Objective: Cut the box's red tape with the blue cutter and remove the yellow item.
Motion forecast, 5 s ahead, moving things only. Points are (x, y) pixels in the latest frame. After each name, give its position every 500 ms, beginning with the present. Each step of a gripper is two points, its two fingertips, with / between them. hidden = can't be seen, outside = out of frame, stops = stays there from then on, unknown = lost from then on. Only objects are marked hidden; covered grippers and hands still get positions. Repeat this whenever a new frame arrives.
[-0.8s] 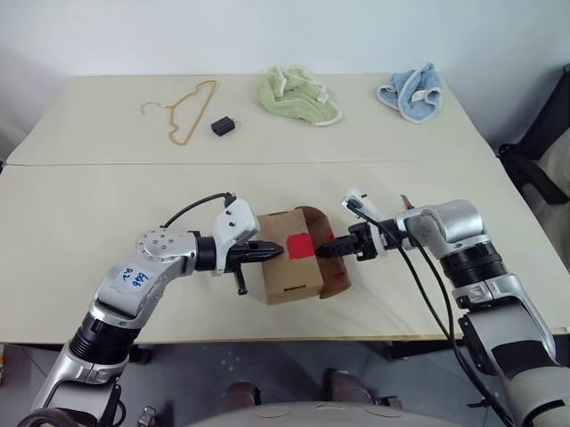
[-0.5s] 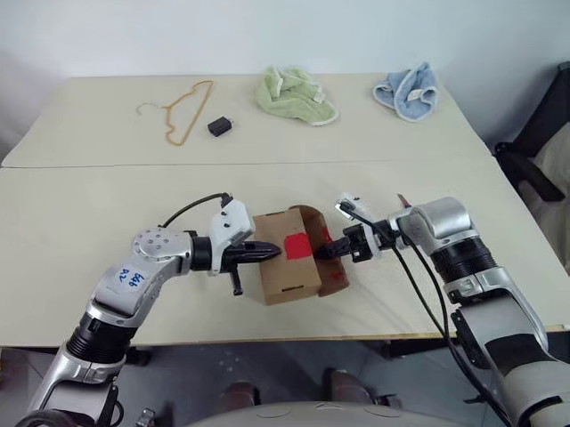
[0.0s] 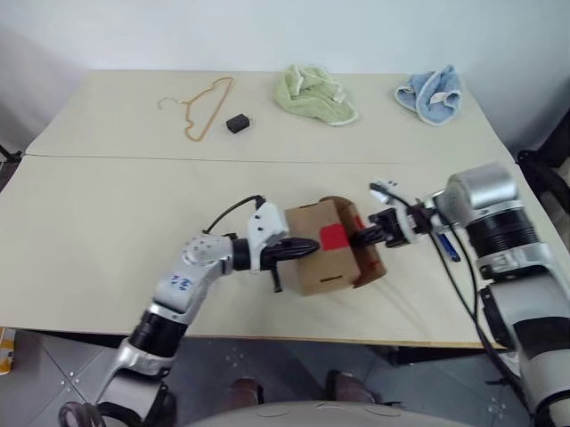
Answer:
cardboard box with red tape: (334, 246) (399, 232) (406, 228) (397, 230) (390, 229) (394, 227) (385, 233) (373, 239) (368, 244) (368, 244) (377, 245)
yellow plush toy: hidden hidden hidden hidden hidden (349, 239) (336, 243) (324, 247) (320, 249) (320, 249) (328, 248)
left gripper: (320, 246)/(316, 248) (372, 239)/(369, 242) (372, 256)/(368, 259) (357, 232)/(354, 235) (374, 226)/(370, 230) (350, 244)/(346, 247) (290, 256)/(294, 264) (215, 263)/(233, 280) (109, 287)/(135, 309) (282, 193)/(288, 240) (331, 235)/(330, 270)
right gripper: (349, 239)/(352, 243) (410, 222)/(413, 225) (407, 212)/(410, 215) (393, 213)/(396, 216) (382, 211)/(385, 214) (406, 204)/(409, 206) (425, 197)/(426, 211) (444, 183)/(440, 217) (438, 207)/(445, 267) (454, 241)/(459, 300) (452, 256)/(452, 320)

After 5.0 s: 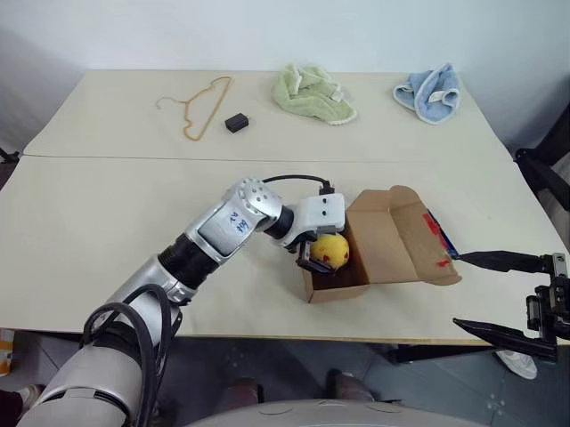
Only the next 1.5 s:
cardboard box with red tape: (377, 245) (375, 246) (368, 246) (362, 246)
yellow plush toy: (328, 248) (354, 216) (256, 226) (158, 236)
left gripper: (331, 235)/(330, 270) (354, 201)/(362, 213) (232, 219)/(252, 234) (110, 237)/(141, 256)
right gripper: (452, 256)/(452, 320) (451, 244)/(441, 305) (415, 234)/(410, 293) (379, 224)/(379, 282)

